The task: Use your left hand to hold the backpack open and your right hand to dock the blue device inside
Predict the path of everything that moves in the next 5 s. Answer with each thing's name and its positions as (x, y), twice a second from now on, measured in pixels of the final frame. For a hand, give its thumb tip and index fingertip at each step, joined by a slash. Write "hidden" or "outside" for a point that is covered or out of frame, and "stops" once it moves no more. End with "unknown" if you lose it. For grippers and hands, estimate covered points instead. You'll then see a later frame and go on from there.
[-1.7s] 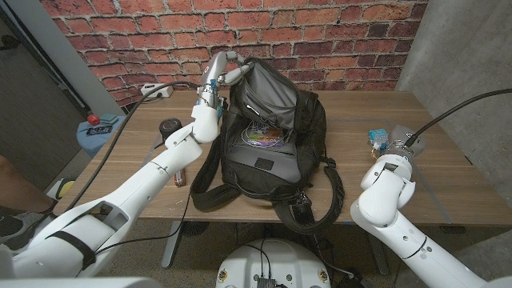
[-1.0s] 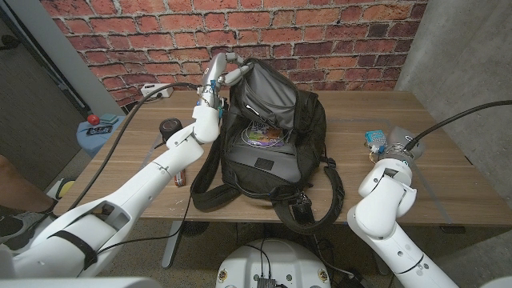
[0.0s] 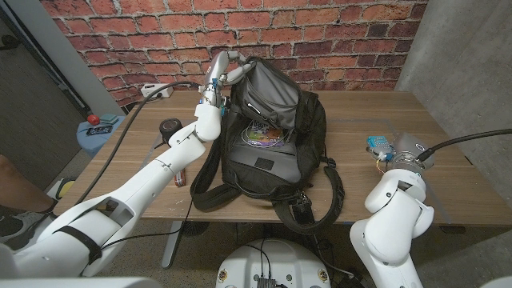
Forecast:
small blue device: (380, 147) (376, 150) (373, 152) (366, 153) (362, 151) (362, 147) (351, 148) (339, 150) (326, 152) (313, 151) (301, 150)
right robot hand: (368, 149)/(382, 142) (364, 150)/(378, 144) (361, 150)/(374, 146) (354, 150)/(368, 146) (352, 148)/(365, 145) (354, 143)/(365, 142) (345, 144)/(356, 144) (332, 146)/(344, 146) (319, 148)/(331, 148) (307, 148)/(319, 147) (296, 148)/(307, 146)

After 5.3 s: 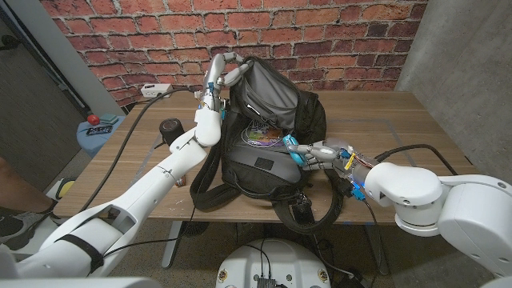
small blue device: (294, 150) (286, 147) (279, 146) (272, 146) (267, 146) (266, 145) (267, 145) (269, 144) (272, 144) (273, 152) (273, 156)
right robot hand: (289, 148)/(300, 146) (280, 145)/(292, 143) (273, 145)/(284, 142) (267, 145)/(277, 142) (262, 145)/(273, 142) (260, 144)/(271, 141) (261, 144)/(272, 141) (264, 142)/(274, 140) (266, 140)/(276, 140) (270, 140)/(276, 144) (276, 140)/(278, 146)

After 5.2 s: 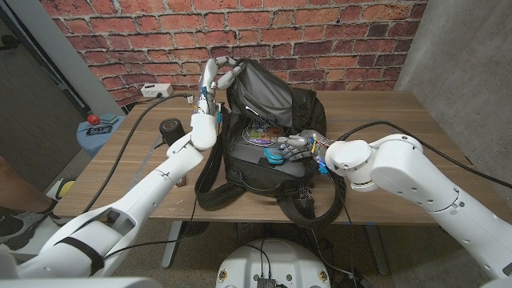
left robot hand: (243, 66)/(239, 64) (244, 67)/(240, 64) (245, 67)/(241, 64) (240, 66)/(236, 64) (233, 67)/(229, 64) (229, 69)/(226, 66) (229, 70)/(226, 68) (232, 74)/(229, 70) (238, 79)/(235, 74) (242, 84)/(240, 78) (248, 86)/(245, 80)
right robot hand: (278, 140)/(280, 146) (283, 139)/(288, 145) (288, 137)/(297, 144) (295, 135)/(304, 142) (299, 131)/(307, 136) (303, 126)/(312, 132) (313, 121)/(321, 126) (322, 116)/(327, 121) (327, 114)/(332, 119) (330, 113)/(336, 118) (333, 113)/(339, 118)

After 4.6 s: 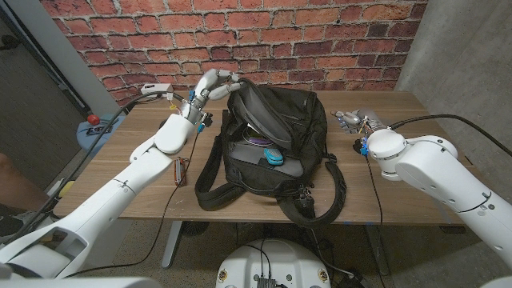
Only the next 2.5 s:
left robot hand: (243, 85)/(242, 78) (249, 86)/(246, 81) (255, 88)/(251, 82) (257, 91)/(258, 87) (258, 93)/(264, 91) (258, 94)/(265, 90)

